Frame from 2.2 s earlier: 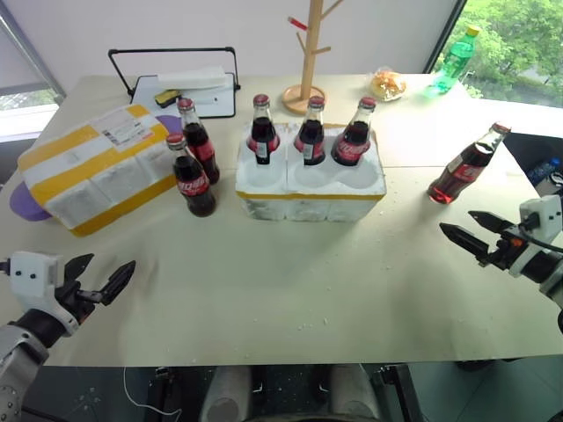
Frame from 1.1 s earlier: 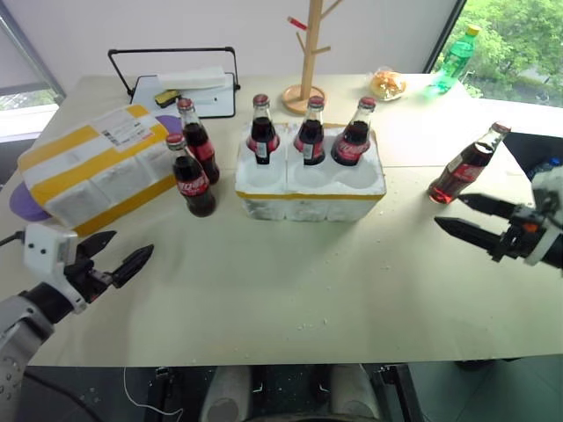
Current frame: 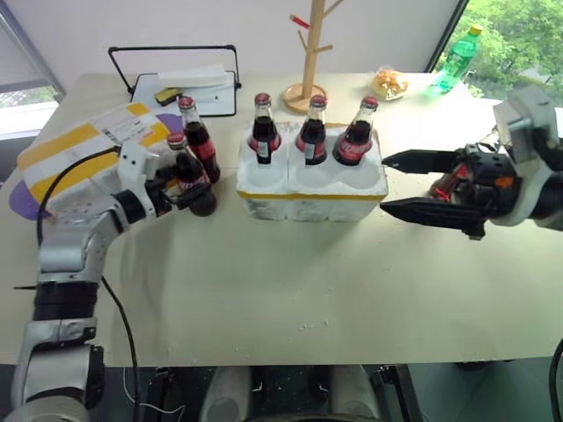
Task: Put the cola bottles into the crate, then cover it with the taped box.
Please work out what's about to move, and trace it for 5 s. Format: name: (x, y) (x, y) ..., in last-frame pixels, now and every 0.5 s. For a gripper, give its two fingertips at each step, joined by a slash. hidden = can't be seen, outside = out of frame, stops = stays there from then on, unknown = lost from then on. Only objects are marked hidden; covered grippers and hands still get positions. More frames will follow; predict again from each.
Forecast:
glass cola bottle: (191, 178) (192, 170) (238, 137) (324, 120) (330, 145) (322, 156) (314, 164) stops
glass cola bottle: (200, 143) (200, 143) (200, 143) (200, 143) (200, 143) (200, 143) (200, 143) (200, 143) (201, 143) (204, 142) (212, 113)
left gripper: (180, 167)/(211, 186) (189, 166)/(217, 184) (247, 142)/(265, 165) (333, 125)/(345, 151) (336, 145)/(348, 170) (284, 140)/(304, 167) (223, 134)/(252, 159) (185, 143)/(217, 155) (192, 140)/(224, 151) (199, 139)/(231, 147) (212, 109)/(239, 121)
right gripper: (381, 161)/(379, 205) (380, 159)/(376, 203) (389, 154)/(380, 194) (401, 155)/(385, 189) (405, 166)/(385, 200) (398, 164)/(378, 198) (389, 161)/(369, 194) (378, 159)/(360, 192) (378, 157)/(360, 190) (378, 155)/(360, 189) (385, 156)/(366, 189)

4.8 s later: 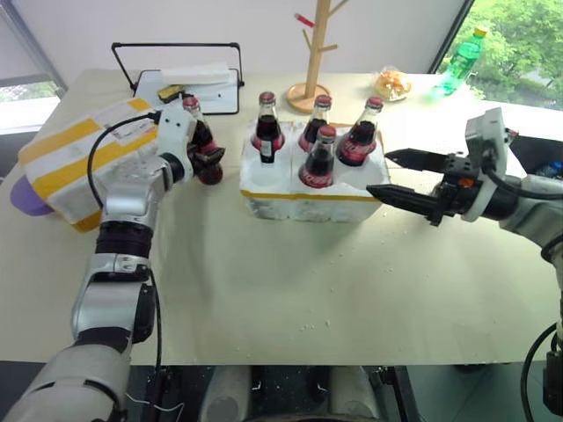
glass cola bottle: (202, 142) (226, 68) (253, 107) (264, 146) (263, 153) (262, 161) stops
left gripper: (197, 141)/(224, 149) (235, 62)/(260, 78) (265, 104)/(280, 127) (271, 143)/(282, 170) (256, 148)/(270, 178) (242, 153)/(258, 187) (249, 166)/(267, 203) (253, 172)/(272, 209) (252, 170)/(272, 206) (252, 165)/(274, 202) (249, 163)/(274, 201)
right gripper: (384, 155)/(365, 187) (386, 158)/(367, 191) (388, 156)/(368, 188) (402, 158)/(378, 186) (437, 167)/(406, 188) (472, 177)/(434, 190) (497, 186)/(456, 188) (500, 183)/(462, 181) (490, 172)/(455, 171) (464, 161)/(431, 161) (467, 158)/(440, 160)

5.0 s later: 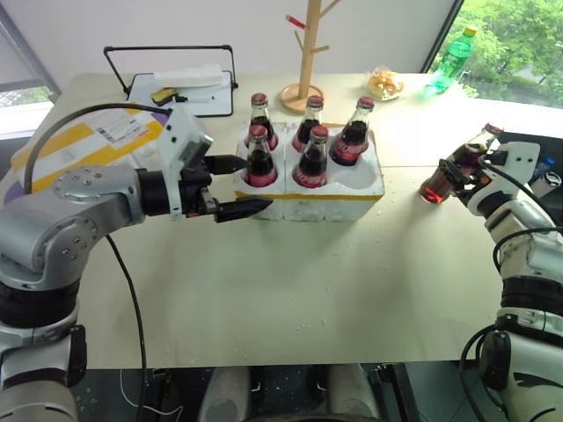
glass cola bottle: (457, 167) (456, 119) (411, 126) (365, 133) (367, 135) (376, 137) (383, 142) (377, 150) (366, 157) (355, 164) (355, 164)
left gripper: (249, 163)/(274, 201) (243, 164)/(266, 200) (242, 161)/(266, 196) (242, 157)/(266, 193) (242, 153)/(267, 189) (241, 150)/(266, 187) (241, 148)/(266, 185) (227, 145)/(254, 183) (192, 140)/(224, 178) (157, 134)/(194, 173) (69, 185)/(98, 218)
right gripper: (467, 158)/(440, 160) (459, 113)/(433, 119) (413, 120)/(387, 132) (367, 127)/(342, 145) (371, 125)/(345, 144) (379, 126)/(351, 144) (385, 133)/(358, 152) (380, 136)/(356, 156) (379, 123)/(359, 149) (378, 110)/(362, 142) (358, 117)/(347, 156)

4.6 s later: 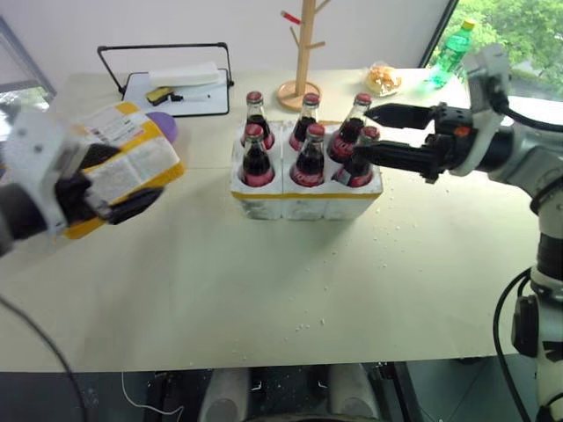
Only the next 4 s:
white foam box with yellow tape and purple handles: (100, 169) (100, 169) (98, 169) (89, 170) (89, 163) (90, 114) (138, 56) (300, 57) (324, 117)
left gripper: (121, 149)/(165, 188) (56, 194)/(81, 225) (6, 225)/(17, 249) (14, 201)/(29, 222) (26, 187)/(39, 206) (17, 135)/(30, 154) (42, 65)/(53, 84) (191, 44)/(195, 63) (238, 89)/(238, 105)
right gripper: (363, 113)/(352, 150) (356, 118)/(346, 158) (357, 123)/(346, 164) (383, 124)/(373, 166) (396, 125)/(383, 168) (403, 125)/(388, 166) (410, 130)/(394, 167) (412, 140)/(394, 175) (418, 136)/(398, 171)

